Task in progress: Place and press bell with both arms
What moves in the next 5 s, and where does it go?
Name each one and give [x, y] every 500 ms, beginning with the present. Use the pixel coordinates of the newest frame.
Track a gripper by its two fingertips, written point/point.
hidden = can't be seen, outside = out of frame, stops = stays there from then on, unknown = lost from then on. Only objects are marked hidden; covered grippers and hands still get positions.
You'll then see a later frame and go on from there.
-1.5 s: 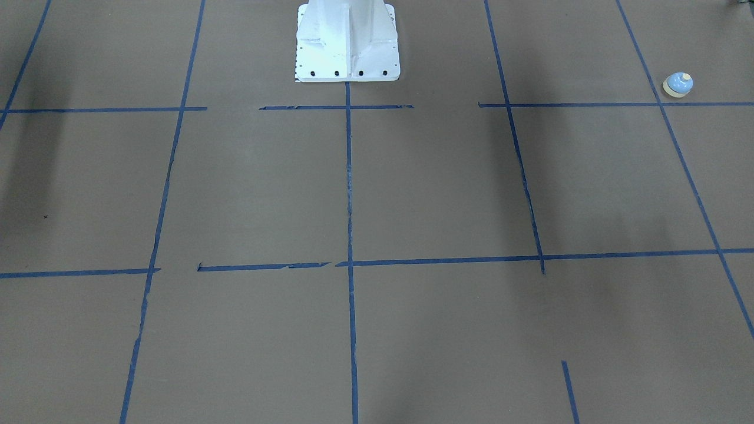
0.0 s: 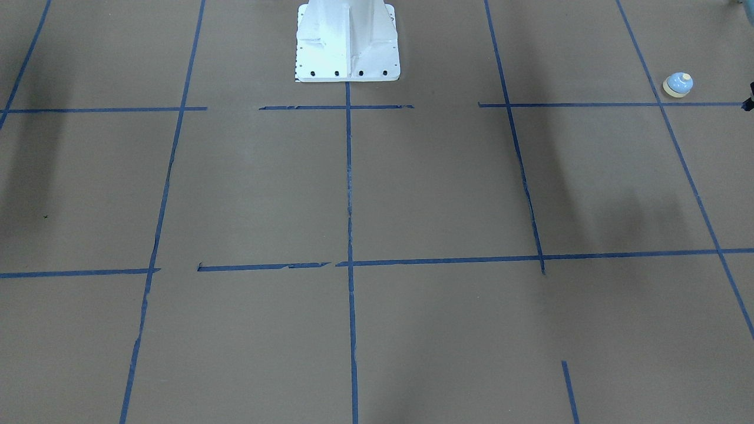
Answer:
small blue bell: [677, 85] [677, 85] [677, 85] [677, 85] [677, 85] [677, 85] [667, 88] [602, 108] [536, 128] [433, 170] [370, 205]
robot's left gripper: outside/[744, 109] [733, 115]/[697, 113] [714, 96]/[680, 96] [694, 88]/[661, 87] [691, 88]/[658, 88] [687, 91]/[655, 89] [678, 94]/[654, 92] [629, 102]/[609, 98] [537, 134]/[517, 129] [443, 170]/[415, 172] [369, 216]/[339, 221]

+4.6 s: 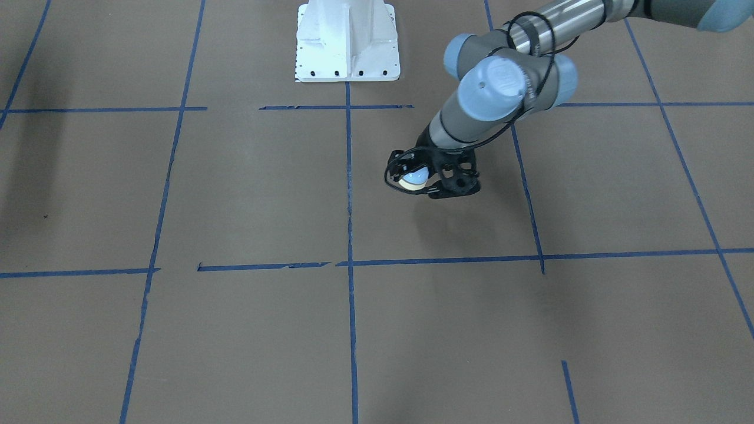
small blue bell: [413, 178] [361, 211] [351, 216] [348, 218] stops
robot's left gripper: [426, 180]/[398, 182] [365, 218]/[335, 223] [365, 224]/[335, 230] [360, 220]/[331, 227] [359, 215]/[328, 224] [362, 209]/[320, 220] [437, 190]/[394, 197] [553, 164]/[510, 162] [597, 138]/[554, 136] [606, 131]/[562, 129] [607, 128]/[564, 126]
robot's right gripper: outside outside outside outside outside outside outside [23, 146]/outside [205, 151]/[155, 156] [302, 172]/[287, 171] [338, 205]/[338, 205]

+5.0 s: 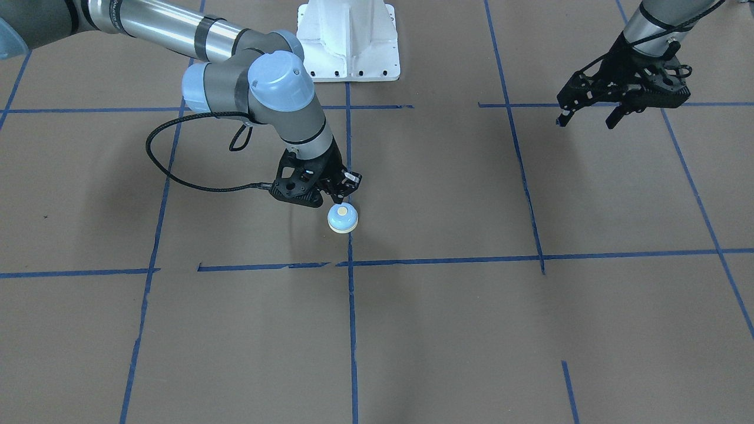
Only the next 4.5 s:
robot's left gripper: [607, 128]/[564, 126] [609, 124]/[565, 122] [609, 124]/[565, 122] [610, 124]/[566, 122] [652, 128]/[605, 122] [753, 135]/[701, 126] outside outside/[753, 108] outside/[750, 105] outside/[748, 102]
robot's right gripper: [338, 205]/[338, 205] [341, 211]/[341, 211] [344, 213]/[344, 213] [321, 197]/[321, 197] [175, 183]/[165, 182] outside outside outside outside outside

